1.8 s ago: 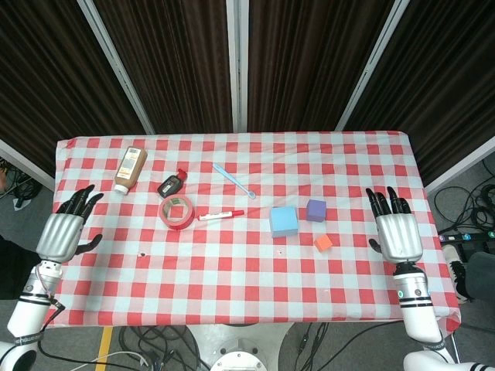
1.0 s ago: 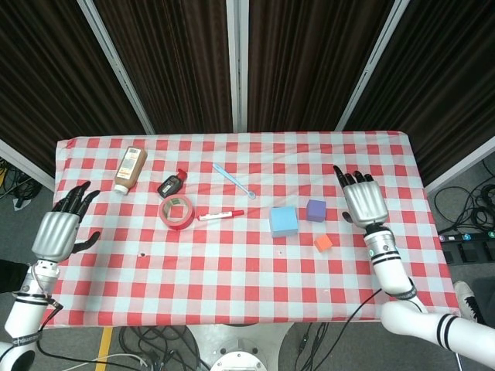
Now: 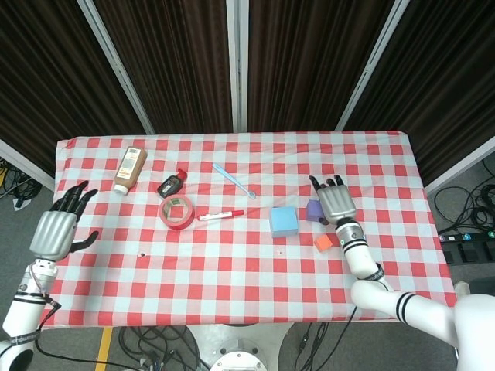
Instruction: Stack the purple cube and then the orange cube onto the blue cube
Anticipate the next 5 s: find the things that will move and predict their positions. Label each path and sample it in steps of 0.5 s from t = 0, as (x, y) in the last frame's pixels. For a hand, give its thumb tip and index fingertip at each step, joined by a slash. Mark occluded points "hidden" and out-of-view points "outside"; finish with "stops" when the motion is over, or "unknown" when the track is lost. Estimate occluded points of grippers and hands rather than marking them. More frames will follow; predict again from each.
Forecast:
purple cube: (316, 210) (316, 210) (318, 209) (312, 202) (302, 209) (292, 215) (289, 215) stops
left robot hand: (97, 232)/(97, 190) (94, 231)/(94, 189) (93, 230)/(92, 189) (90, 230)/(89, 189) (85, 229)/(82, 186) (81, 228)/(77, 185) (83, 229)/(79, 186) (83, 229)/(80, 186) (84, 229)/(80, 186) (85, 229)/(82, 187) (88, 230)/(86, 188)
right robot hand: (320, 220)/(310, 176) (316, 222)/(305, 180) (315, 218)/(306, 177) (311, 213)/(295, 169) (301, 221)/(284, 177) (290, 226)/(273, 183) (287, 225)/(271, 182) (286, 225)/(269, 182) (285, 226)/(267, 183) (327, 221)/(314, 176) (337, 245)/(323, 202)

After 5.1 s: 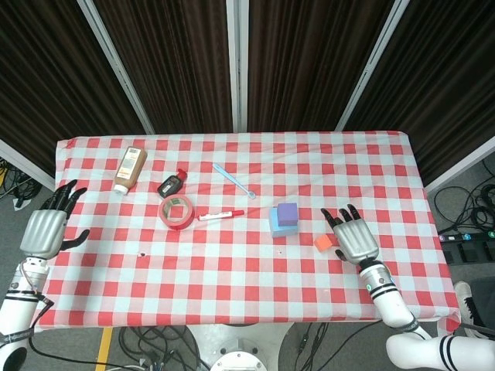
orange cube: (323, 243) (323, 243) (323, 243) (323, 243) (324, 242) (327, 226) (324, 205) (306, 203) (292, 208) (292, 209) (288, 209)
right robot hand: (336, 251)/(322, 209) (332, 253)/(314, 213) (327, 254)/(308, 215) (324, 253)/(306, 216) (324, 251)/(308, 215) (327, 236)/(312, 196) (322, 215)/(309, 169) (303, 213)/(293, 169) (288, 217)/(281, 175) (287, 219)/(280, 177) (285, 219)/(277, 178)

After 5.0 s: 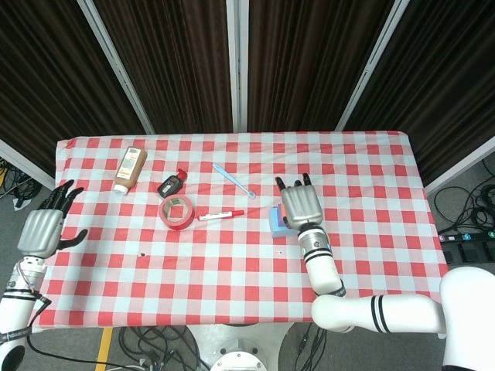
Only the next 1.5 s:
left robot hand: (86, 230)/(84, 188) (87, 230)/(84, 189) (89, 232)/(87, 190) (94, 233)/(94, 192)
right robot hand: (285, 219)/(277, 178) (285, 219)/(276, 177) (299, 217)/(290, 172) (352, 213)/(346, 162)

